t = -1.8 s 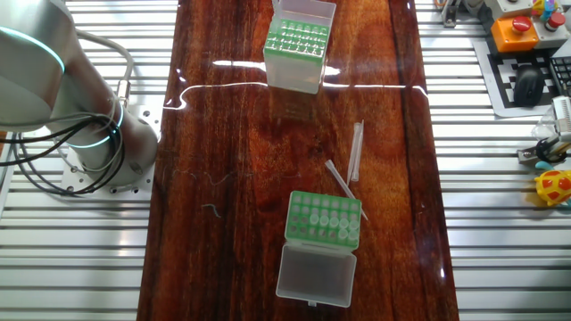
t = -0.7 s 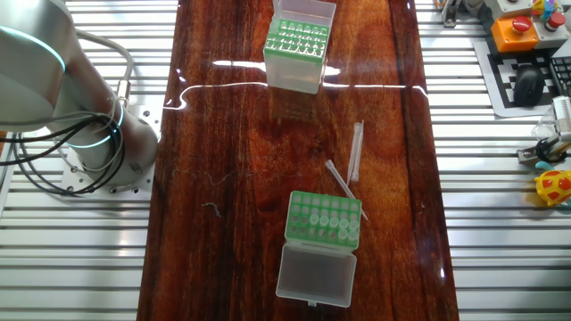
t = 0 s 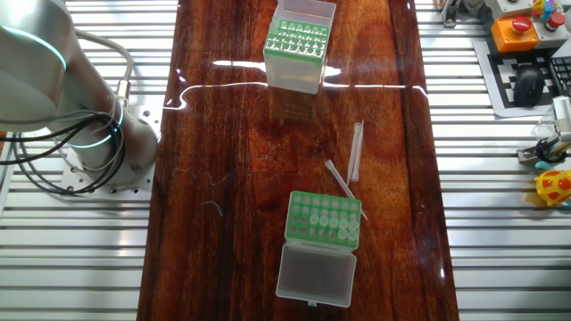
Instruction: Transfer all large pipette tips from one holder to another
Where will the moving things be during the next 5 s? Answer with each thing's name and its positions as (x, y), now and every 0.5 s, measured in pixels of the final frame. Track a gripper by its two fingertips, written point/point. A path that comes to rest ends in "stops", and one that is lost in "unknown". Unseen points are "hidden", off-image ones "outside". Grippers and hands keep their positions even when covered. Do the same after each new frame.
clear pipette tip: (279, 7) (280, 11) (282, 15) (283, 26) (283, 106) (285, 125) (289, 125) stops
gripper: outside outside outside (283, 1)/(286, 3) (293, 40)/(298, 45) (304, 62)/(307, 64) (301, 60)/(309, 67) (294, 53)/(301, 61) (269, 42)/(275, 49) (270, 39)/(277, 47) (252, 11)/(264, 21)

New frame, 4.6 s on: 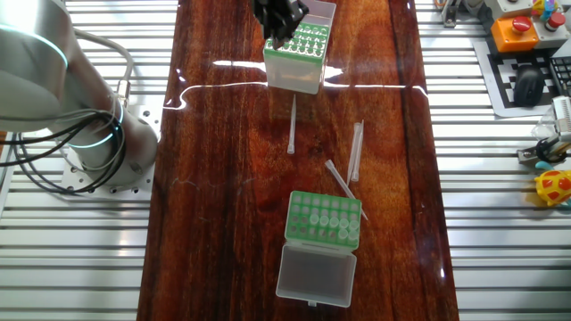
gripper: (269, 38)/(276, 45) (248, 5)/(263, 17) outside/(258, 12) (254, 13)/(270, 22) (255, 18)/(271, 27) (256, 20)/(272, 29) (263, 32)/(278, 41) (261, 31)/(277, 40) (260, 31)/(276, 40) (261, 31)/(276, 40) (265, 33)/(273, 38)

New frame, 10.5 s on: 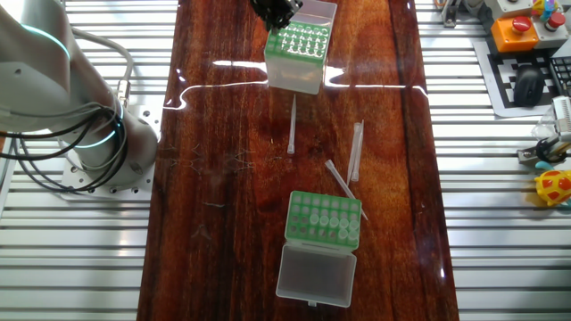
clear pipette tip: (274, 39) (274, 39) (271, 20) (269, 9) (269, 9) (268, 9) (267, 9) (267, 8) (267, 10) (275, 26) (282, 35)
gripper: (270, 31)/(274, 33) (270, 23)/(273, 25) outside outside outside outside outside outside outside (271, 15)/(275, 17) (277, 20)/(281, 22)

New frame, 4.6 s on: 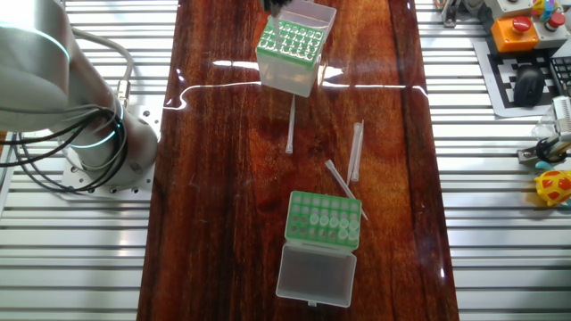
clear pipette tip: (277, 29) (283, 37) (294, 74) (306, 103) (319, 133) (328, 156) (335, 186) (335, 192) (332, 191) stops
gripper: (271, 14)/(275, 16) (277, 19)/(281, 21) (290, 57)/(294, 61) (302, 75)/(306, 78) (315, 115)/(319, 119) (325, 140)/(330, 144) (333, 168)/(338, 172) (329, 178)/(333, 181) (328, 177)/(333, 180) (328, 179)/(332, 183) (325, 181)/(330, 185)

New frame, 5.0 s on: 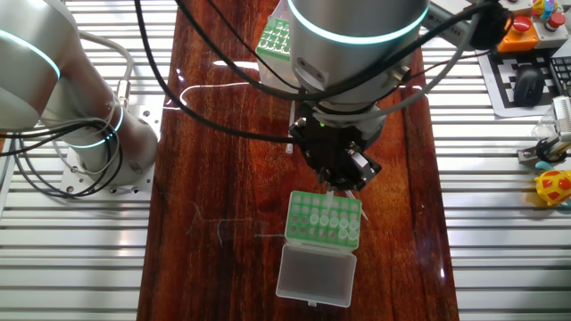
clear pipette tip: (330, 194) (326, 196) (332, 200) (335, 205) stops
gripper: (325, 181)/(330, 185) (322, 182)/(326, 186) (328, 186)/(332, 190) (332, 194)/(336, 197) (328, 191)/(338, 199) (319, 172)/(348, 196) (321, 171)/(346, 198) (325, 171)/(338, 185) (316, 127)/(325, 135) (313, 97)/(316, 99) (307, 56)/(312, 62)

